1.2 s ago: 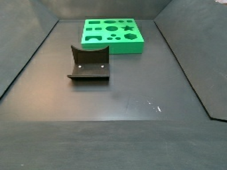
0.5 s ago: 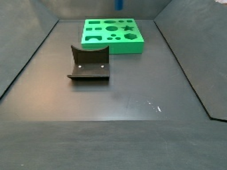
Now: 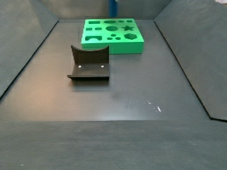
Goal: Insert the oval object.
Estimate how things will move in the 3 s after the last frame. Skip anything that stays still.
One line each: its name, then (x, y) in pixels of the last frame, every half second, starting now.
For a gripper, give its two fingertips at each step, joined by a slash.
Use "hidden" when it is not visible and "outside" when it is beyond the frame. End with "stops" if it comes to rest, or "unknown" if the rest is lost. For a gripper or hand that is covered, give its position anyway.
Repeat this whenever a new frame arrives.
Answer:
blue oval peg: (113, 5) (111, 6) (110, 6) (109, 8) (109, 10) (110, 13) (110, 18)
gripper: (117, 1)/(110, 0) (114, 3)/(109, 2) (111, 5)/(109, 4) (109, 6)/(110, 5) (109, 8)/(110, 7) (110, 11)/(111, 10) (108, 16)/(110, 14)

